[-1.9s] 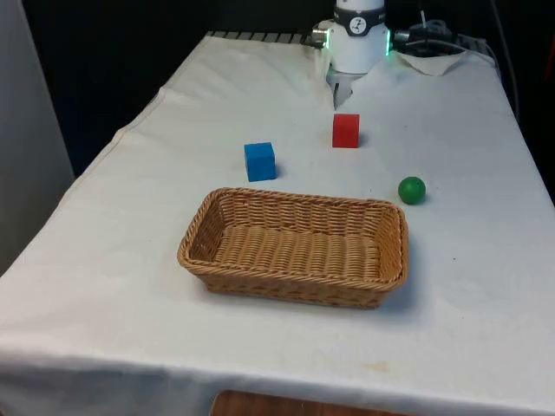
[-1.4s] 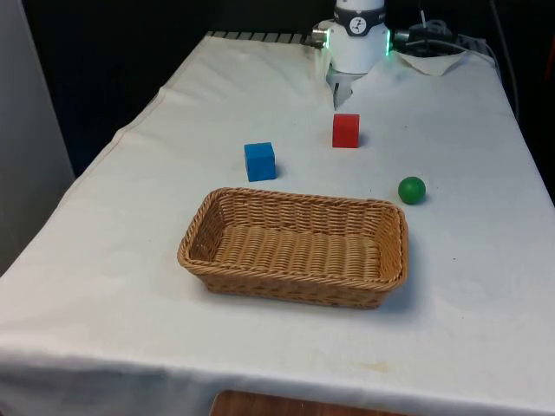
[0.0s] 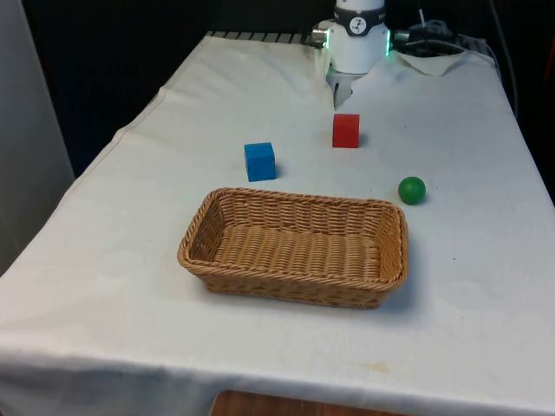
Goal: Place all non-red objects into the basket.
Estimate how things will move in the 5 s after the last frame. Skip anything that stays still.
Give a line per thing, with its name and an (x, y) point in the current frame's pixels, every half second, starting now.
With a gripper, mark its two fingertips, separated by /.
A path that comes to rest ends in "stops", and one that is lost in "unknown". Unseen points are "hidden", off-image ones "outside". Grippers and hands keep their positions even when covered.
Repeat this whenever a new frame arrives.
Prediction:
robot gripper: outside outside outside outside (248, 33)/(310, 30) (251, 62)/(310, 57) (250, 82)/(309, 79) (250, 102)/(308, 100) (248, 120)/(305, 118) (240, 124)/(296, 122) (235, 132)/(289, 129)

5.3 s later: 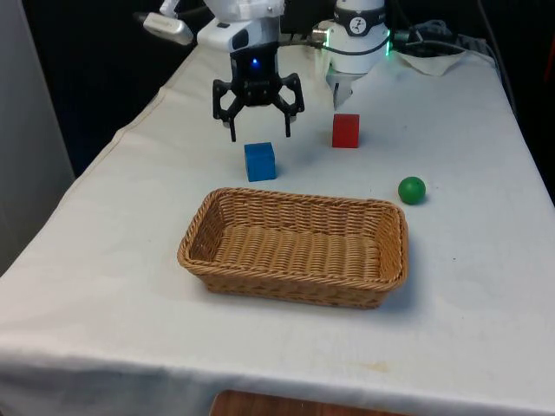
blue cube: (260, 162) (260, 162) (260, 162) (260, 162) (263, 162) (264, 150) (263, 131) (264, 114) (269, 110) (275, 121) (277, 154)
robot gripper: (234, 140)/(288, 136) (235, 147)/(288, 142) (236, 156)/(288, 149) (240, 164)/(288, 158) (247, 169)/(284, 164) (249, 158)/(281, 155) (247, 139)/(280, 135) (246, 123)/(283, 118) (250, 121)/(289, 116) (255, 132)/(296, 127) (258, 164)/(300, 160)

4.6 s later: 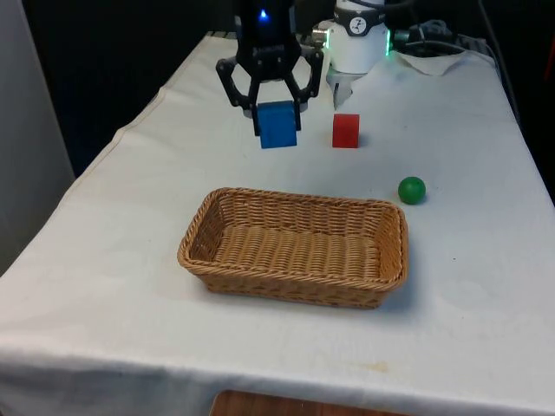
blue cube: (277, 125) (277, 161) (271, 198) (272, 221) (273, 239) stops
robot gripper: (258, 135)/(299, 130) (258, 171)/(300, 167) (251, 207)/(292, 204) (241, 217)/(297, 214) (237, 221)/(304, 217) (250, 199)/(317, 194) (270, 176)/(336, 169) (297, 154)/(364, 147) (327, 142)/(392, 133) (356, 135)/(420, 125) (379, 133)/(442, 123)

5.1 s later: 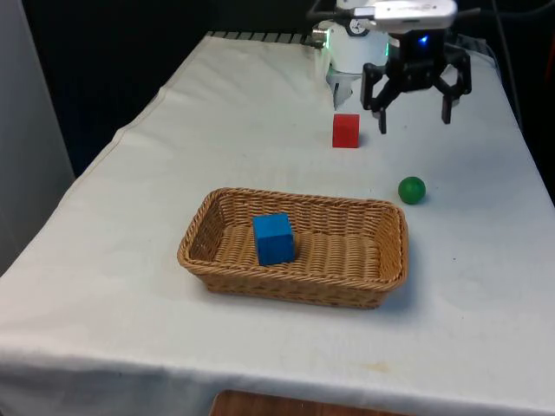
green ball: (412, 191) (412, 191) (412, 191) (412, 191) (412, 191) (412, 191) (413, 191) (418, 170) (425, 148) (429, 134) (434, 158)
robot gripper: (383, 133)/(447, 123) (383, 147)/(445, 138) (383, 160)/(444, 153) (384, 175)/(442, 168) (386, 191)/(443, 183) (390, 200)/(438, 198) (399, 205)/(431, 203) (407, 187)/(435, 184) (413, 166)/(443, 163) (417, 154)/(449, 149) (421, 179)/(454, 173)

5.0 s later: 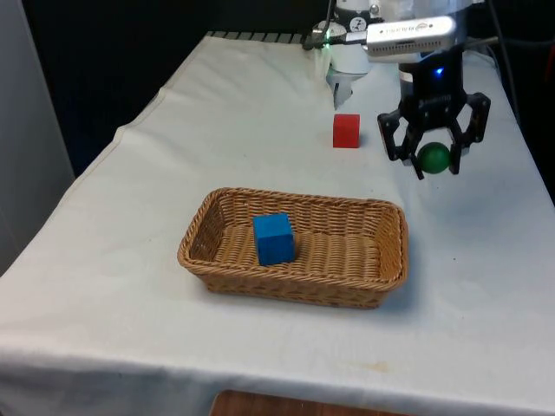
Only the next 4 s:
green ball: (434, 158) (425, 187) (390, 212) (360, 226) (356, 227) (352, 228) stops
robot gripper: (421, 179)/(454, 173) (412, 209)/(446, 204) (375, 232)/(411, 228) (345, 245)/(382, 241) (333, 241)/(384, 235) (322, 236)/(385, 228) (315, 220)/(383, 211) (312, 197)/(379, 188) (308, 173)/(375, 165)

